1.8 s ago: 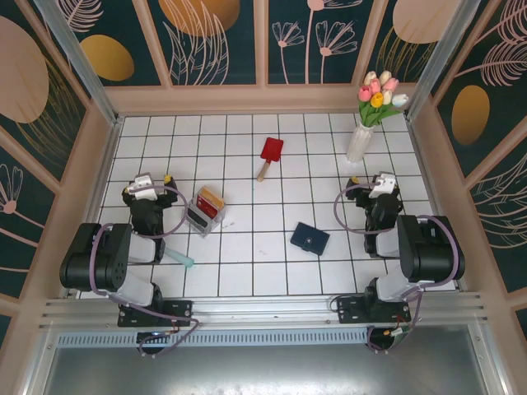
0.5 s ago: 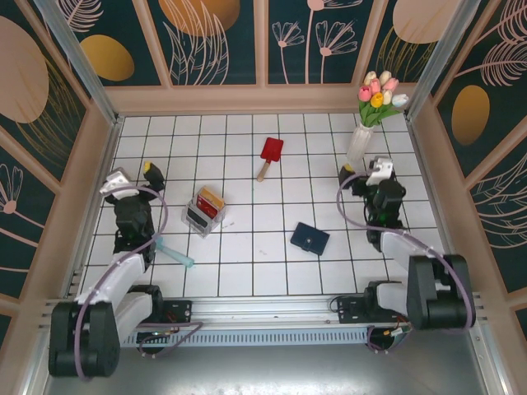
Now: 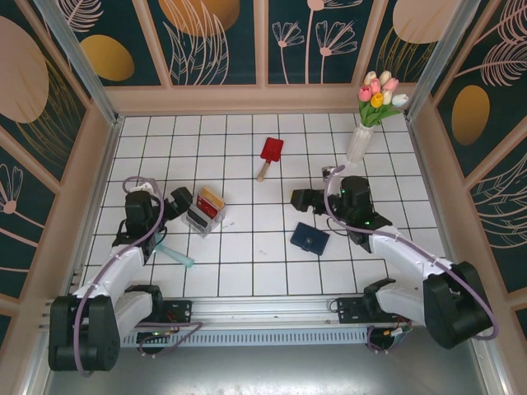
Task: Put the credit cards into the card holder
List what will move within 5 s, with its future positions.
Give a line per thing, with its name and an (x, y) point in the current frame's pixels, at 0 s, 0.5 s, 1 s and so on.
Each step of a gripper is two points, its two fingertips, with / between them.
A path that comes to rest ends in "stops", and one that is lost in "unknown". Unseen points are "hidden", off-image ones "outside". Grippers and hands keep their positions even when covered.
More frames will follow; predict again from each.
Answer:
clear card stand with credit cards: (204, 211) (204, 211) (223, 209) (247, 204) (269, 199) stops
navy blue card holder: (310, 239) (310, 239) (310, 239) (310, 239) (310, 239) (301, 242) (280, 252) (272, 256) (269, 258) stops
robot's left gripper: (165, 204)/(186, 192) (177, 212)/(196, 199) (191, 214)/(209, 203) (225, 211)/(241, 202) (254, 206)/(268, 197) (246, 209)/(262, 200) (241, 207)/(257, 199) (239, 219)/(255, 213) (250, 237)/(266, 234) (253, 244)/(265, 242) (255, 249)/(266, 247)
robot's right gripper: (292, 192)/(311, 192) (274, 208)/(294, 209) (260, 217)/(278, 217) (261, 216)/(272, 217) (279, 202)/(290, 205) (310, 220)/(324, 226) (286, 236)/(299, 237) (271, 236)/(284, 234) (279, 258)/(292, 262) (277, 250)/(288, 254) (284, 258)/(295, 264)

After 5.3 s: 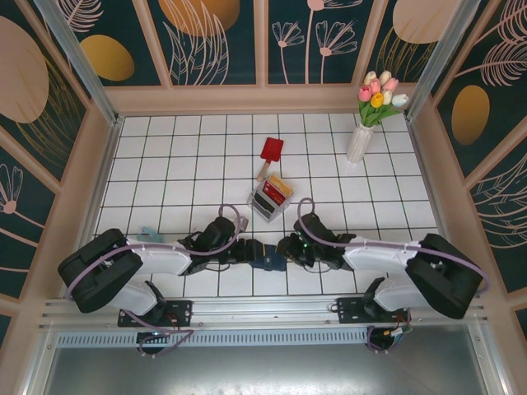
navy blue card holder: (268, 257) (277, 252) (283, 252) (282, 253) (283, 253) (285, 253) (284, 252) (282, 252) (279, 252) (277, 249) (276, 245)
robot's left gripper: (255, 253)/(264, 251) (265, 262)/(273, 261) (267, 266)/(281, 266) (268, 242)/(283, 242) (273, 248)/(284, 247) (278, 248)/(279, 248) (279, 246)/(280, 246) (275, 247)/(277, 247) (273, 247)/(275, 247) (270, 242)/(271, 241) (268, 241)/(269, 241)
robot's right gripper: (278, 250)/(285, 254) (279, 235)/(286, 238) (288, 222)/(300, 227) (297, 246)/(302, 249) (294, 251)/(299, 253) (294, 248)/(299, 250) (283, 240)/(294, 243) (284, 246)/(296, 249) (282, 247)/(290, 248) (295, 254)/(298, 254) (292, 240)/(305, 243)

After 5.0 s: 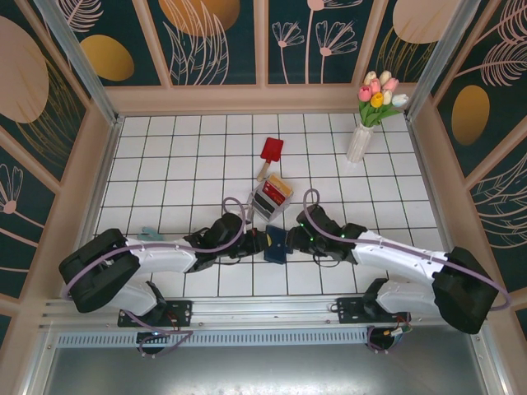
navy blue card holder: (276, 244) (275, 244) (273, 244) (271, 243) (268, 243) (263, 244) (263, 243) (267, 243) (273, 244) stops
robot's left gripper: (268, 241)/(269, 241) (268, 241)/(269, 241) (256, 241)/(271, 238) (261, 234)/(277, 232) (259, 235)/(267, 235) (250, 239)/(252, 239) (252, 238)/(253, 238) (257, 227)/(258, 226) (258, 238)/(259, 237) stops
robot's right gripper: (291, 240)/(304, 243) (291, 246)/(296, 248) (288, 236)/(289, 236) (283, 235)/(284, 235) (282, 233)/(284, 234) (302, 235)/(308, 237) (286, 216)/(296, 218) (267, 221)/(274, 223) (279, 225)/(288, 228) (270, 232)/(278, 234) (288, 238)/(297, 241)

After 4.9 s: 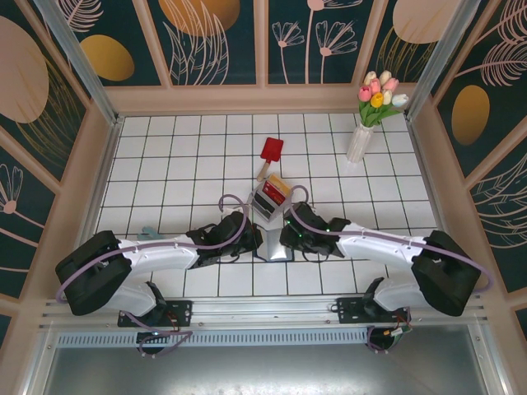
robot's right gripper: (286, 237)/(294, 239) (301, 241)/(309, 245) (308, 236)/(315, 240) (296, 220)/(304, 222) (285, 224)/(294, 226) (280, 226)/(290, 229) (278, 230)/(289, 233) (286, 234)/(296, 238) (291, 237)/(300, 241) stops

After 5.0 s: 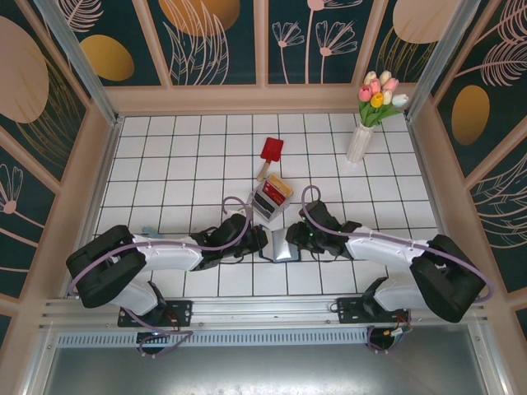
robot's left gripper: (265, 238)/(267, 238) (266, 239)/(267, 239) (266, 239)/(267, 239) (263, 242)/(265, 242) (263, 243)/(264, 242) (258, 245)/(260, 244) (250, 246)/(252, 245) (252, 246)/(253, 245) (251, 245)/(253, 244) (214, 242)/(221, 237) (207, 231)/(217, 225)
robot's right gripper: (290, 236)/(300, 240) (286, 230)/(299, 235) (285, 237)/(297, 242) (275, 236)/(286, 240) (262, 234)/(274, 239) (263, 236)/(275, 242) (262, 239)/(275, 244) (265, 239)/(277, 244) (263, 243)/(276, 246) (259, 245)/(274, 244) (255, 220)/(273, 220)

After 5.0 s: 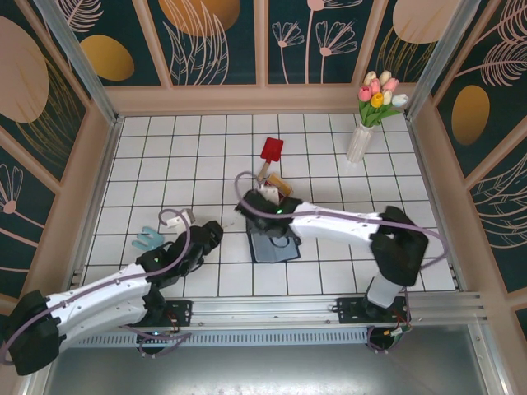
robot's left gripper: (207, 232)/(217, 225) (239, 201)/(248, 194) (248, 199)/(255, 192) stops
robot's right gripper: (255, 221)/(273, 221) (277, 192)/(285, 192) (273, 189)/(281, 187) (264, 200)/(271, 196) (264, 201)/(272, 196) (267, 198)/(275, 193) (269, 195)/(274, 191) (270, 192)/(272, 191) (265, 192)/(271, 190) (265, 199)/(274, 194) (265, 202)/(273, 195)

